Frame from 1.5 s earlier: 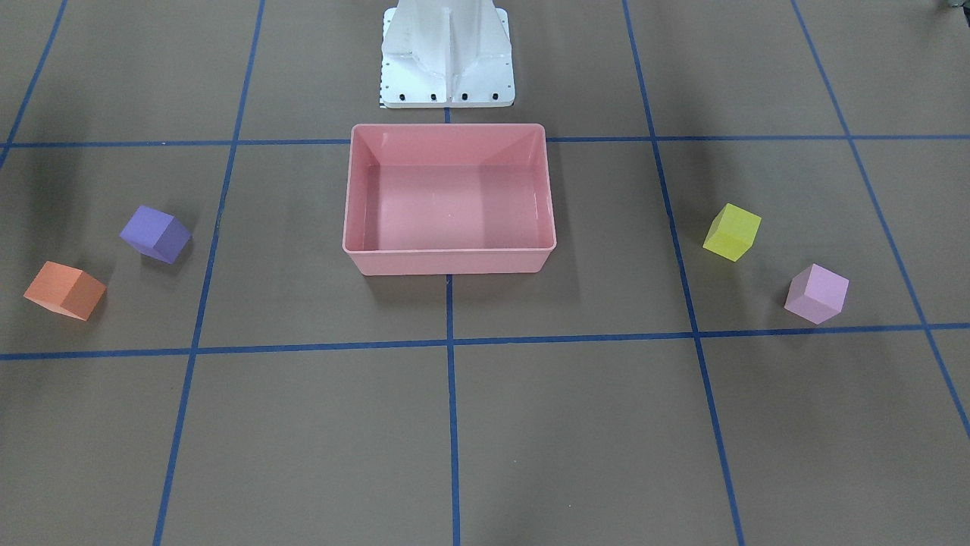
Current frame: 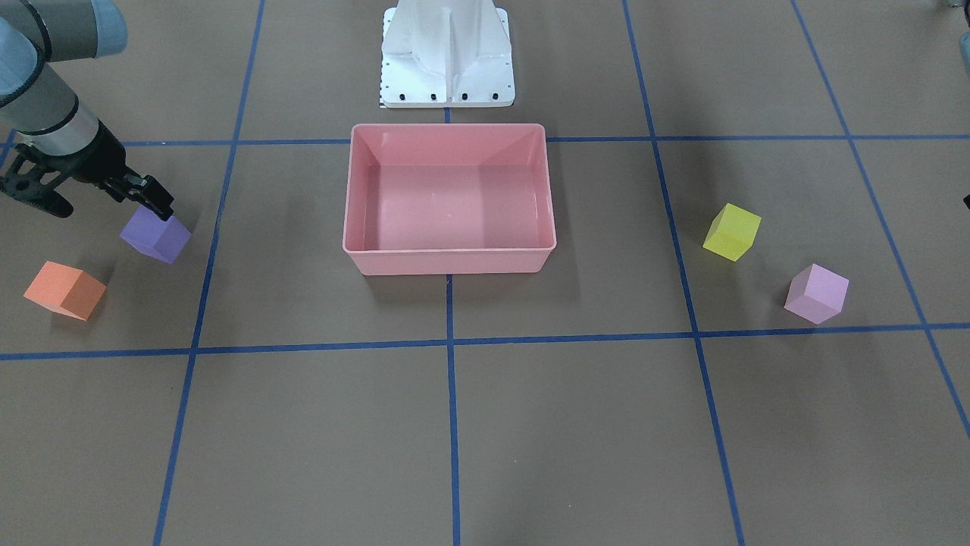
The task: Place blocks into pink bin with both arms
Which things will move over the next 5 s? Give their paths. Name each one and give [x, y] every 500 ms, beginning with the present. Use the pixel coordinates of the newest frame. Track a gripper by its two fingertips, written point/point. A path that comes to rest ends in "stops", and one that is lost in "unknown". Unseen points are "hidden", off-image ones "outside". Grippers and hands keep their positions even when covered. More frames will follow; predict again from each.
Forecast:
purple block: [156, 234] [156, 234] [156, 234] [156, 234] [172, 235] [207, 236] [263, 230] [318, 219] [364, 195] [387, 179] [406, 168]
yellow block: [732, 232] [732, 232] [732, 232] [732, 232] [732, 232] [732, 232] [732, 232] [732, 232] [731, 232] [725, 231] [706, 229]
robot's left gripper: outside outside outside outside/[964, 208] [902, 229]/[853, 229] [800, 242]/[750, 234] [764, 246]/[714, 232] [756, 244]/[706, 228] [757, 243]/[708, 228] [750, 243]/[712, 231] [725, 238]/[694, 228]
robot's right gripper: [170, 217]/[127, 200] [167, 225]/[123, 207] [173, 236]/[128, 218] [173, 236]/[130, 219] [177, 231]/[147, 221] [223, 234]/[195, 225] [282, 233]/[251, 221] [338, 214]/[308, 201] [380, 191]/[350, 178] [414, 167]/[386, 157] [420, 167]/[392, 157]

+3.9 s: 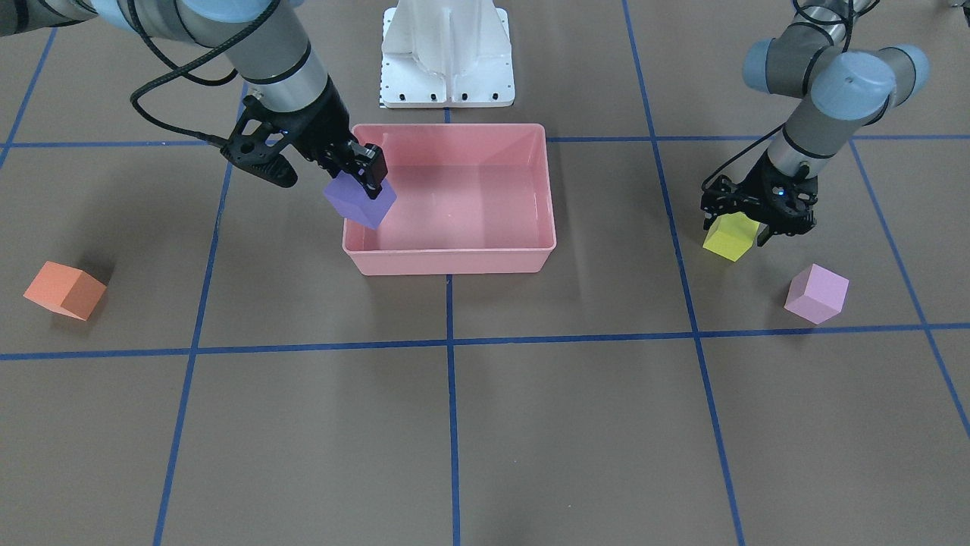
purple block: [361, 197] [385, 181] [406, 167] [408, 172] stops
yellow block: [732, 232] [726, 231] [713, 230] [633, 212] [542, 186] [515, 191] [493, 199] [477, 207] [481, 215] stops
orange block: [65, 290] [65, 290] [65, 290] [65, 290] [65, 290] [65, 290] [65, 290] [65, 290] [65, 290] [72, 290] [94, 293]
robot's left gripper: [757, 243]/[708, 228] [752, 243]/[711, 230] [731, 239]/[699, 229] [652, 219]/[618, 209] [562, 189]/[529, 183] [503, 197]/[472, 194] [490, 205]/[462, 204] [492, 207]/[463, 206] [505, 208]/[453, 206] [512, 208]/[455, 204] [520, 207]/[459, 202]
robot's right gripper: [375, 194]/[345, 182] [412, 169]/[383, 158] [420, 167]/[392, 156] [420, 172]/[393, 162] [426, 173]/[381, 156] [362, 201]/[314, 180] [235, 262]/[180, 244] [122, 279]/[62, 261] [86, 280]/[28, 261] [77, 296]/[23, 279] [76, 293]/[25, 277]

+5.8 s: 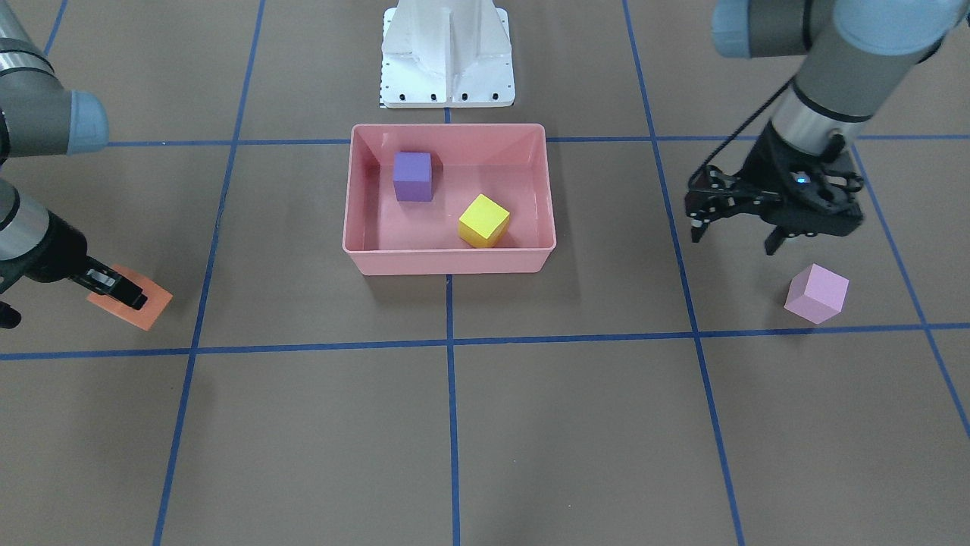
orange block: [130, 297] [292, 243] [365, 220] [389, 216] [413, 211] stops
robot's left gripper: [759, 251]/[691, 240] [875, 292]/[807, 273] [901, 322]/[835, 301] [903, 329]/[838, 308] [906, 336]/[844, 313] [883, 317]/[827, 295] [832, 305]/[780, 284] [830, 305]/[778, 280] [841, 300]/[789, 275] [854, 299]/[802, 276] [854, 299]/[803, 277]
robot's right gripper: [138, 302]/[107, 288] [302, 249]/[270, 232] [414, 201]/[383, 188] [424, 196]/[394, 184] [424, 204]/[389, 189] [405, 223]/[355, 202] [367, 241]/[316, 220] [354, 246]/[303, 224] [345, 247]/[294, 225] [321, 253]/[269, 231] [317, 255]/[265, 233]

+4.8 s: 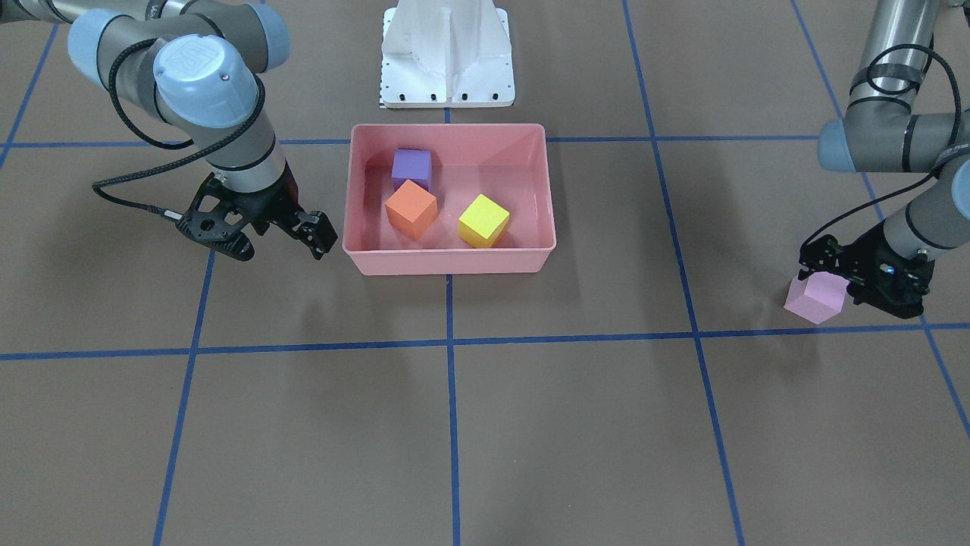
light pink block: [817, 293] [815, 294] [812, 295] [777, 280] [658, 224] [557, 174] [506, 149] [502, 161] [498, 170] [496, 175] [495, 180]
robot's left gripper: [855, 299]/[803, 276] [853, 301]/[802, 279] [843, 302]/[801, 285] [817, 295]/[787, 283] [714, 242]/[682, 234] [551, 165]/[520, 161] [521, 142]/[491, 140] [518, 155]/[489, 153] [513, 167]/[485, 166] [514, 175]/[484, 174] [523, 165]/[470, 160]
robot's right gripper: [319, 254]/[267, 232] [313, 256]/[261, 234] [292, 263]/[238, 243] [278, 269]/[224, 248] [238, 276]/[179, 257] [212, 279]/[152, 261] stops

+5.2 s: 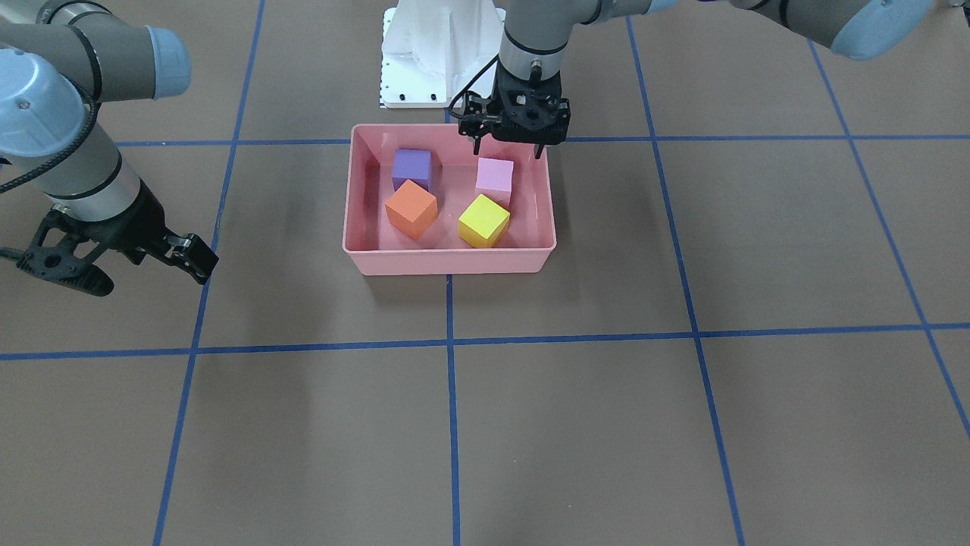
robot's left gripper: [535, 158]/[479, 154] [671, 173]/[607, 166] [905, 204]/[834, 192] outside/[968, 213] outside outside outside outside outside stops
robot's right gripper: [205, 278]/[145, 260] [116, 279]/[53, 262] outside outside outside outside outside outside outside outside outside

